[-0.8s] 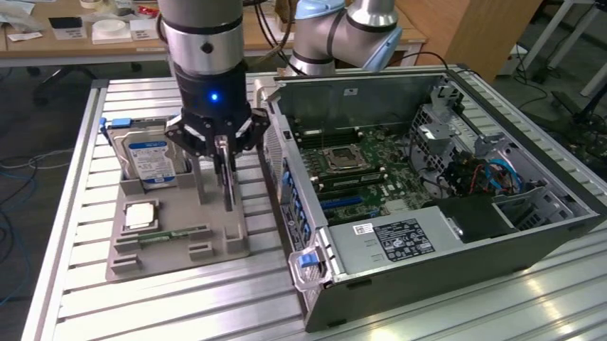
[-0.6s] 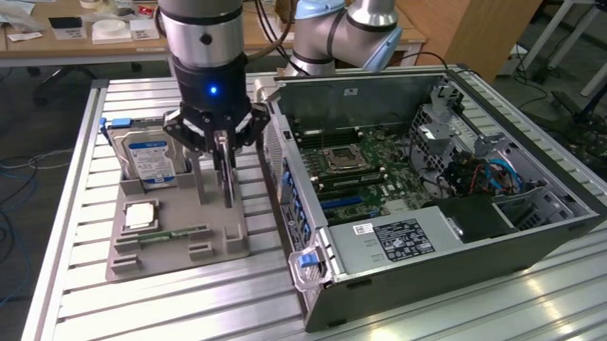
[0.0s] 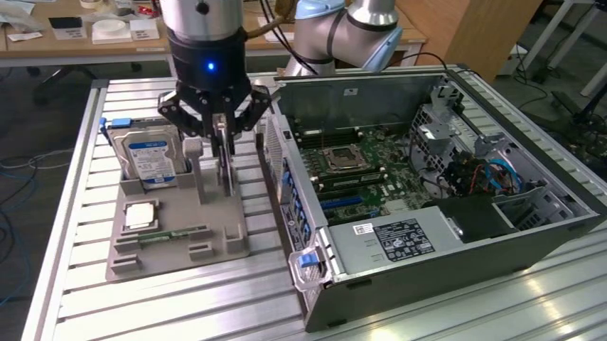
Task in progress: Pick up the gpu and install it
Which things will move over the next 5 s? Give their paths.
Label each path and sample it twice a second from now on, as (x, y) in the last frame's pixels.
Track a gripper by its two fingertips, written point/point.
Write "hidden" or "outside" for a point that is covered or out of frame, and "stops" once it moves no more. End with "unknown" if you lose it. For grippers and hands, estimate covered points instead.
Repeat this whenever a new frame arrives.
graphics card: (225, 159) (223, 147) (222, 134) (221, 122) (219, 111) (218, 103) (218, 101) (223, 100) (232, 100) (242, 99) (259, 99)
gripper: (230, 153)/(217, 154) (229, 142)/(216, 143) (228, 130)/(214, 131) (227, 119)/(213, 120) (226, 110)/(212, 111) (225, 102)/(211, 103) (225, 100)/(211, 101) (227, 100)/(212, 101) (234, 99)/(220, 100) (246, 98)/(232, 99) (261, 97)/(247, 98)

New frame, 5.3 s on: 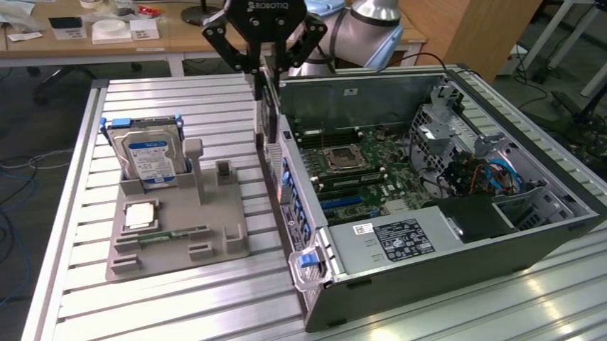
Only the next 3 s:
graphics card: (268, 99) (285, 98) (302, 97) (320, 96) (335, 95) (349, 94) (362, 93)
gripper: (270, 96)/(257, 97) (286, 94)/(274, 95) (302, 93)/(289, 94) (317, 91)/(305, 92) (332, 90)/(320, 91) (348, 88)/(336, 89) (362, 87)/(350, 88)

